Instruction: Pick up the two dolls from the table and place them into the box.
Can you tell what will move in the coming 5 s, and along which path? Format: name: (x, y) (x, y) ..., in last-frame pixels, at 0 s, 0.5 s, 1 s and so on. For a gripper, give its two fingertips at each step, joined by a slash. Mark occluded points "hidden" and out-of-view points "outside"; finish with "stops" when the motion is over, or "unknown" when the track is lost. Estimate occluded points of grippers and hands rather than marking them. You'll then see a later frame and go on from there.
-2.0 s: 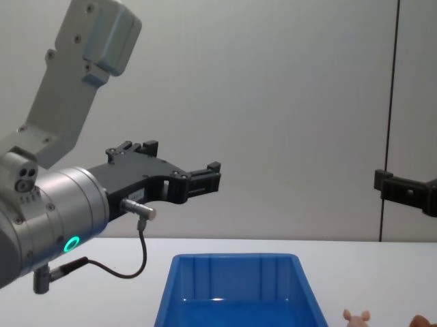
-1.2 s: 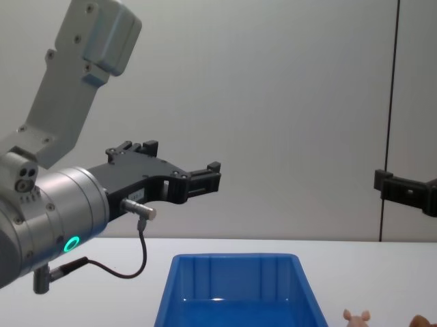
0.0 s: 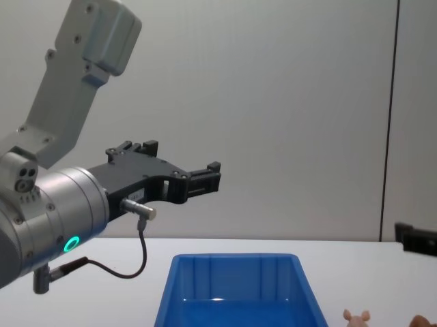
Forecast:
brown toy lion: (423, 322) (423, 322) (423, 322) (423, 319) (419, 303) (416, 286) (390, 254) (326, 225) (283, 232) hidden hidden
right gripper: (401, 234)/(436, 212) outside outside outside outside outside (376, 269)/(402, 256) (312, 240)/(338, 227) (274, 253)/(305, 237) (286, 265)/(333, 241) (301, 281)/(358, 256)

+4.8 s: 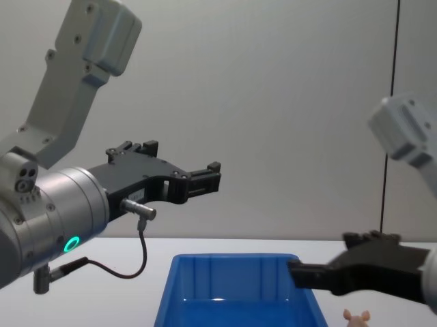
pink toy pig: (356, 320) (356, 320) (356, 320) (356, 320) (350, 320) (361, 311) (345, 241) (294, 232) (269, 318) stops
right gripper: (294, 272)/(350, 243) (312, 293)/(369, 275) (331, 314)/(389, 308) (338, 326)/(395, 326) outside (356, 326)/(382, 326) (336, 266)/(365, 253) (285, 258)/(314, 245) (253, 279)/(302, 255) (289, 264)/(342, 241) (320, 257)/(376, 233)

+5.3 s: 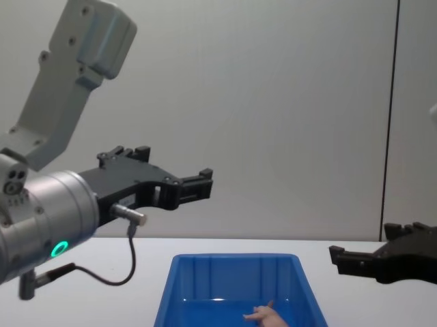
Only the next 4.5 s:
blue ball: hidden hidden hidden hidden hidden hidden hidden (127, 283) (200, 229) (230, 300)
left gripper: (144, 156)/(207, 182) (98, 198)/(165, 222) (73, 259)/(140, 280) (53, 309)/(119, 326) outside outside outside (112, 275)/(134, 286) (186, 220)/(209, 230) (202, 195)/(241, 214)
right gripper: (335, 258)/(391, 234) (343, 259)/(399, 234) stops

